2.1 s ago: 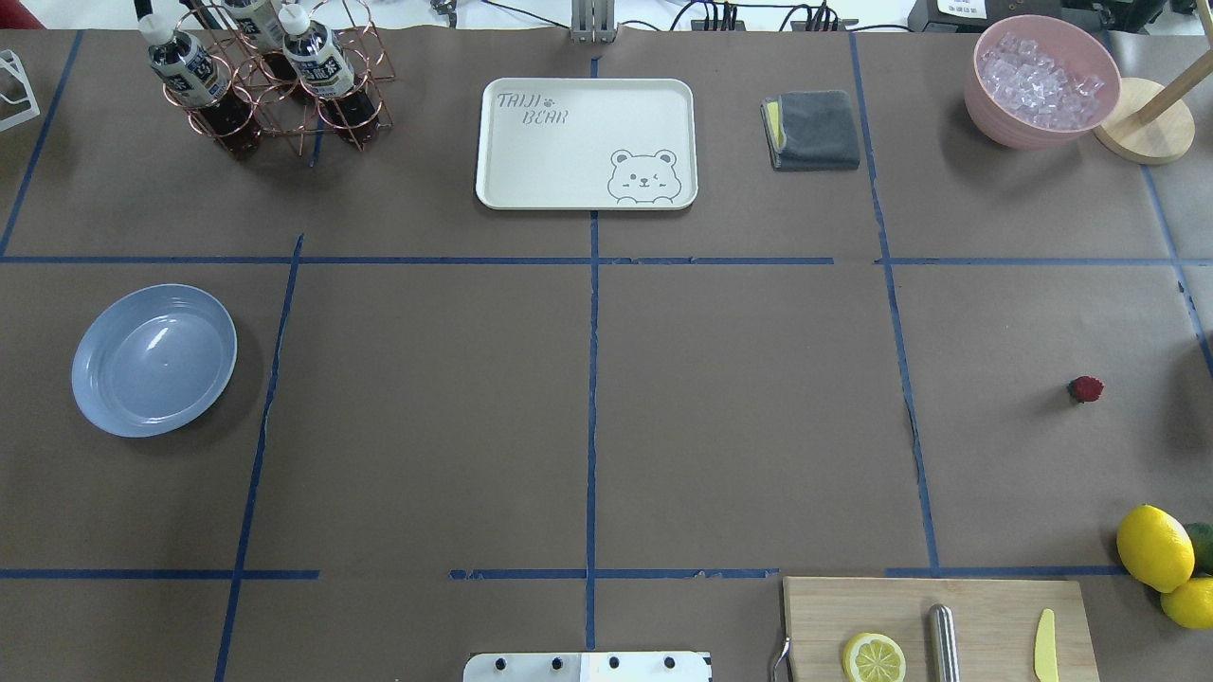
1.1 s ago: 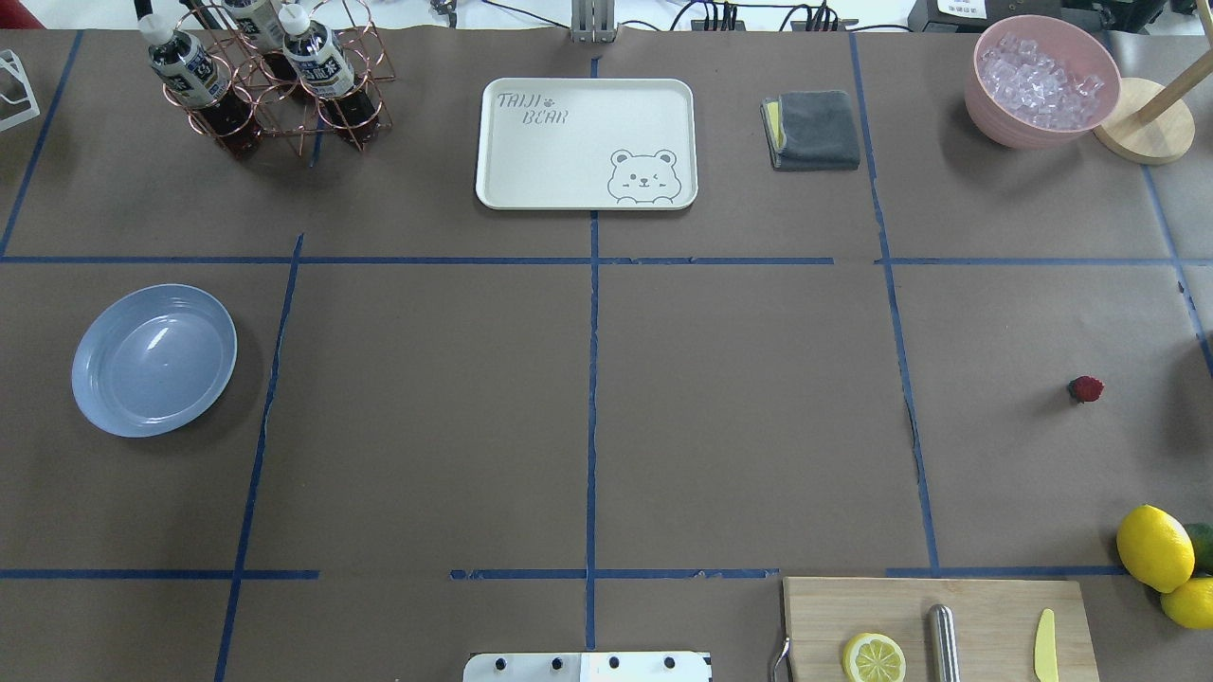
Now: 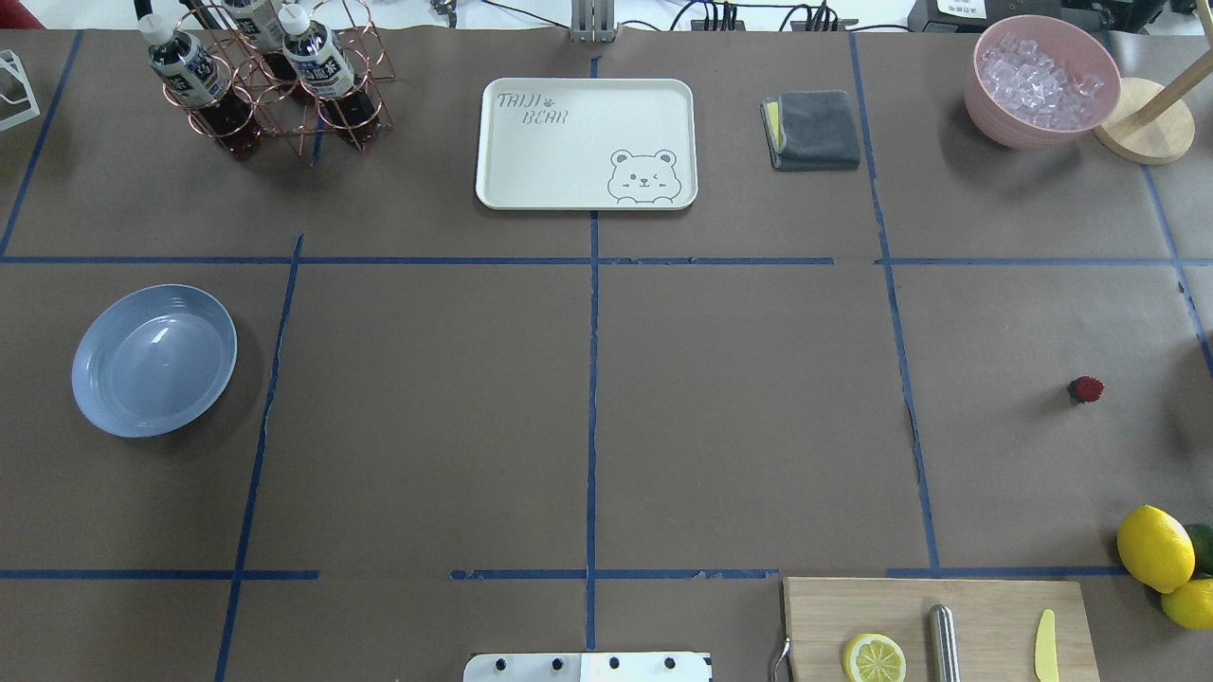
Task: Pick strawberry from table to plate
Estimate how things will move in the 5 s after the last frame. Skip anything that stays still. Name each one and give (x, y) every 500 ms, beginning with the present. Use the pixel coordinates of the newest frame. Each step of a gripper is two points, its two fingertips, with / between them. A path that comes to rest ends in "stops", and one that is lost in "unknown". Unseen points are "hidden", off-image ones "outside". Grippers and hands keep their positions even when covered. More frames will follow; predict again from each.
light blue plate: (154, 360) (154, 360) (155, 361) (157, 363) (204, 345) (319, 296) (490, 305) (568, 360) (589, 386) stops
robot's left gripper: outside outside/(48, 293) (62, 316)/(96, 326) (82, 330)/(109, 338) (116, 324)/(117, 325) (218, 267)/(220, 268) (420, 282)/(422, 282) (502, 343)/(505, 343) (515, 365)/(518, 365) (519, 364)/(524, 365) (468, 322)/(518, 329)

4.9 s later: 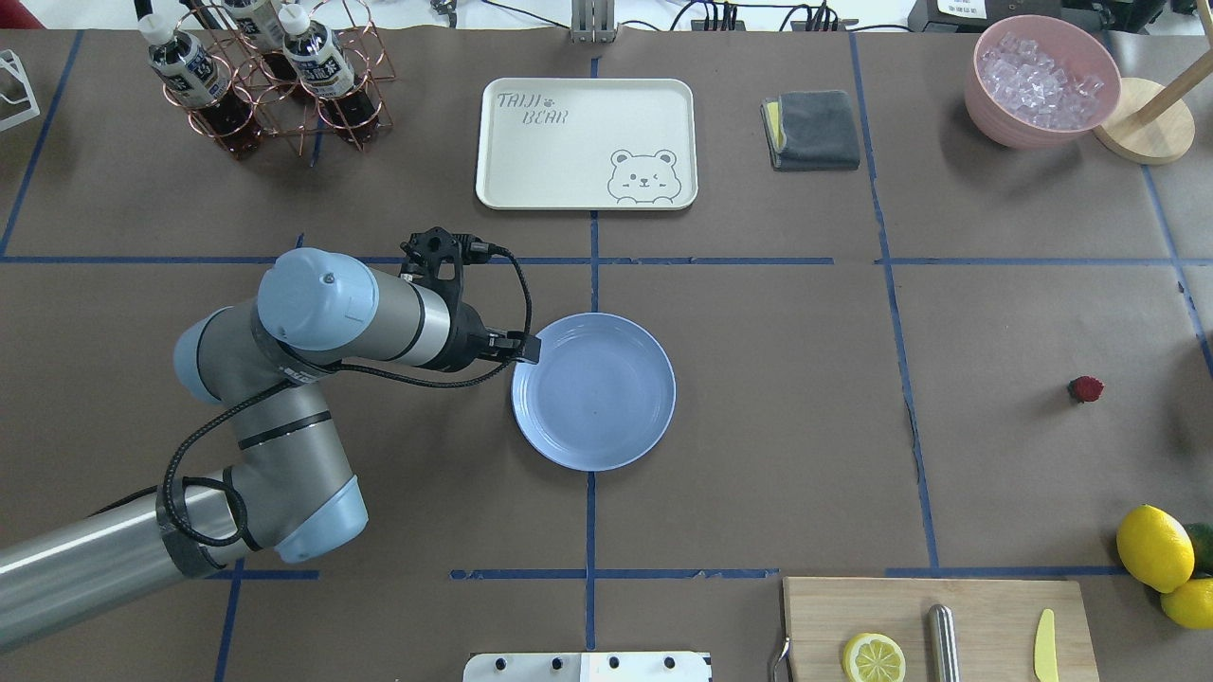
red strawberry: (1084, 388) (1084, 388) (1084, 388) (1084, 388) (1084, 388) (1084, 388) (1084, 388) (1050, 373) hidden hidden hidden
robot's left gripper: (494, 344)/(533, 348) (324, 219)/(391, 245) outside/(51, 162) outside outside stops
robot's right gripper: outside (1180, 232)/outside (1088, 240)/(1137, 220) (1047, 311)/(1103, 293) (1080, 378)/(1136, 355) (1071, 392)/(1123, 368) (1058, 394)/(1101, 373) (1049, 387)/(1068, 378) (852, 323)/(874, 319) (635, 328)/(660, 327) (581, 370)/(606, 370)

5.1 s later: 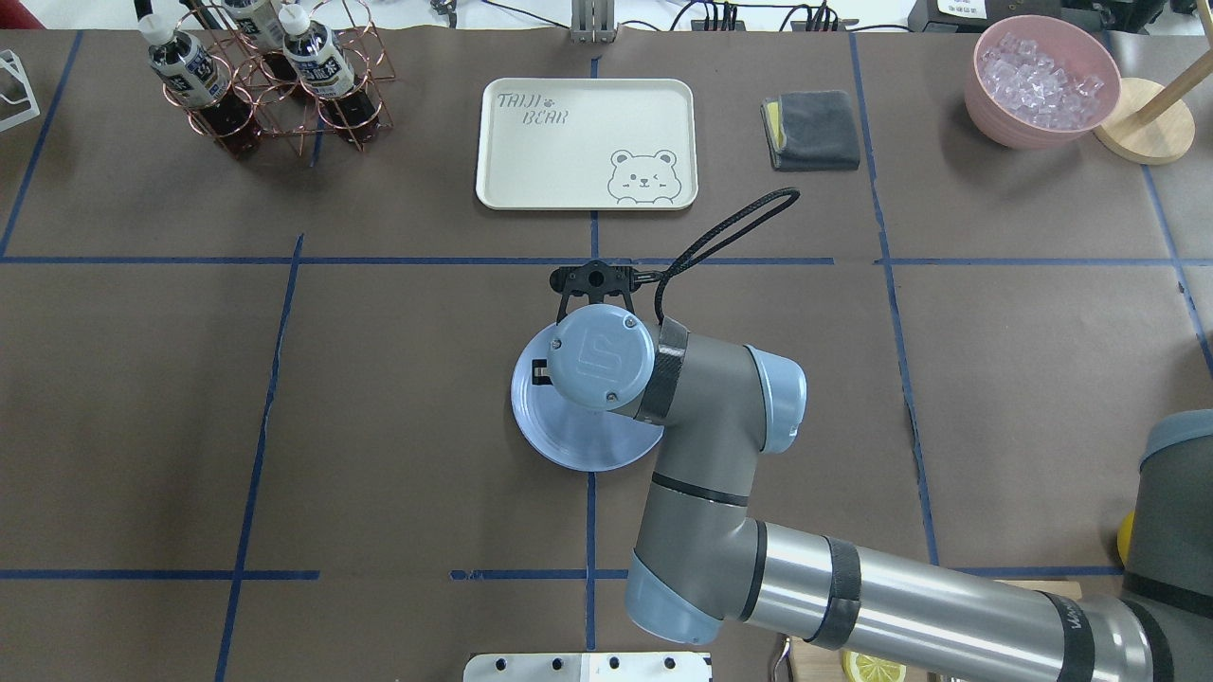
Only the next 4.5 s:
robot's right gripper: (581, 374)/(606, 374) (581, 386)/(605, 385) (562, 386)/(607, 385) (599, 311)/(673, 305) (896, 215)/(967, 189) outside outside stops

